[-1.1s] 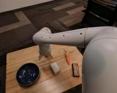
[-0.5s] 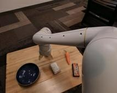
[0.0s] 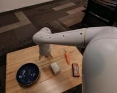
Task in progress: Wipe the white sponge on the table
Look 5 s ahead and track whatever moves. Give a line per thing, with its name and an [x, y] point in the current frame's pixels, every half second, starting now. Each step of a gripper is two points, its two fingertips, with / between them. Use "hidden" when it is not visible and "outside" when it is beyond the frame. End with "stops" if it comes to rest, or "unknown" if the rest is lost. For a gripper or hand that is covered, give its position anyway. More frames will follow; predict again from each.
white sponge: [55, 68] [55, 68] [55, 68] [55, 68] [55, 68] [55, 68] [55, 68] [55, 68] [55, 68] [52, 68] [49, 65]
robot's right gripper: [41, 61]/[52, 59] [41, 61]/[52, 59] [41, 61]/[52, 60] [41, 61]/[52, 60] [41, 61]/[52, 60] [47, 62]/[58, 60] [51, 66]/[61, 62] [50, 70]/[59, 64] [53, 69]/[57, 67] [52, 68]/[52, 68] [46, 62]/[47, 61]

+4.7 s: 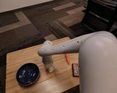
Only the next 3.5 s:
white sponge: [50, 67] [48, 64] [56, 66] [65, 72] [58, 71] [55, 69] [53, 68] [50, 66]
robot's right gripper: [46, 66]/[47, 65] [48, 63]/[48, 62] [56, 66]/[56, 66] [64, 71]/[64, 71] [51, 72]/[52, 71] [47, 66]/[48, 66] [48, 67]/[51, 64] [44, 69]/[54, 62]

